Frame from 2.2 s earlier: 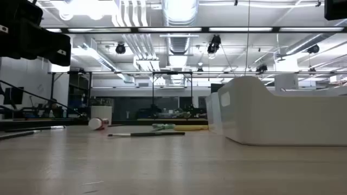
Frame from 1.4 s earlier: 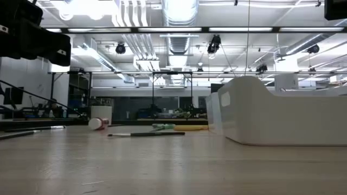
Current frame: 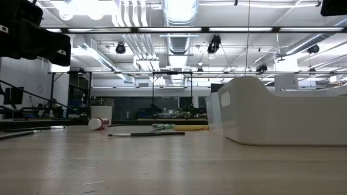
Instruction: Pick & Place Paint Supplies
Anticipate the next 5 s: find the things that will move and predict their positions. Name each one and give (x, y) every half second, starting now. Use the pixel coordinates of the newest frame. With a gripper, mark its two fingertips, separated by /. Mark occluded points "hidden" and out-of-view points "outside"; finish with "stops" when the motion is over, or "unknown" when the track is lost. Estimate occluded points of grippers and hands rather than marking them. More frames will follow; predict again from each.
robot's right gripper: outside outside outside outside outside outside (233, 33)/(233, 33) (228, 70)/(228, 70) (231, 87)/(232, 88) (232, 103)/(234, 104) (234, 112)/(237, 112)

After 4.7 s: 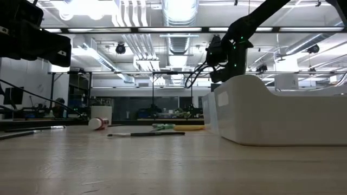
robot's right gripper: (232, 108)/(235, 108) (235, 115)/(236, 114) (238, 124)/(239, 123) (236, 125)/(237, 123) (231, 124)/(232, 122) (231, 124)/(232, 123) (231, 124)/(232, 123) (217, 102)/(219, 102) (220, 64)/(223, 65) (238, 46)/(242, 48) (243, 37)/(246, 39)

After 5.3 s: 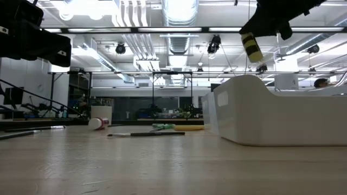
yellow paint bottle: (251, 45) (237, 52) (230, 65) (223, 78) (215, 91) (213, 100) (213, 104) (213, 105) stops
robot's right gripper: (240, 33)/(243, 36) (230, 37)/(232, 40) (219, 49)/(222, 51) (213, 64)/(216, 65) (207, 77)/(211, 78) (205, 86)/(210, 87) (205, 87)/(210, 88) (206, 89)/(211, 91) (205, 89)/(209, 91) stops

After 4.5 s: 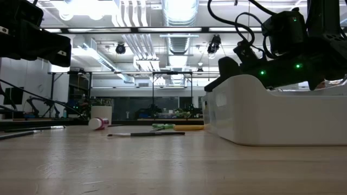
robot's right gripper: (204, 90)/(209, 91) (202, 89)/(210, 92) (202, 75)/(210, 79) (202, 48)/(207, 55) (186, 37)/(189, 42) (166, 36)/(170, 43) (176, 37)/(181, 43) (175, 32)/(179, 36) (187, 19)/(189, 24) (207, 15)/(208, 21) (210, 10)/(211, 16)

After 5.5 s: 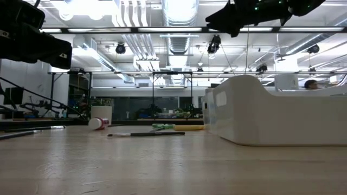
robot's left gripper: (70, 47)/(69, 47) (69, 47)/(69, 47) (70, 47)/(69, 47) (84, 26)/(84, 26) (94, 32)/(94, 32) (106, 44)/(106, 44) (112, 62)/(112, 62) (89, 96)/(97, 94) (85, 109)/(103, 109) (88, 122)/(103, 123) (91, 129)/(106, 130)
robot's right gripper: (205, 20)/(206, 26) (202, 27)/(203, 32) stops

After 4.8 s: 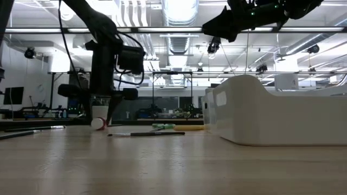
red paint bottle with white cap: (99, 123) (100, 123) (101, 123) (122, 116) (124, 99) (138, 82) (148, 73) (149, 73) (148, 73) (153, 71) (158, 72)
robot's left gripper: (91, 126)/(106, 127) (92, 130)/(106, 131) (97, 130)/(107, 130) (119, 122)/(128, 120) (125, 101)/(135, 99) (141, 67)/(153, 64) (146, 65)/(157, 61) (146, 65)/(158, 61) (146, 64)/(157, 61) (157, 62)/(167, 58) (163, 63)/(171, 61)

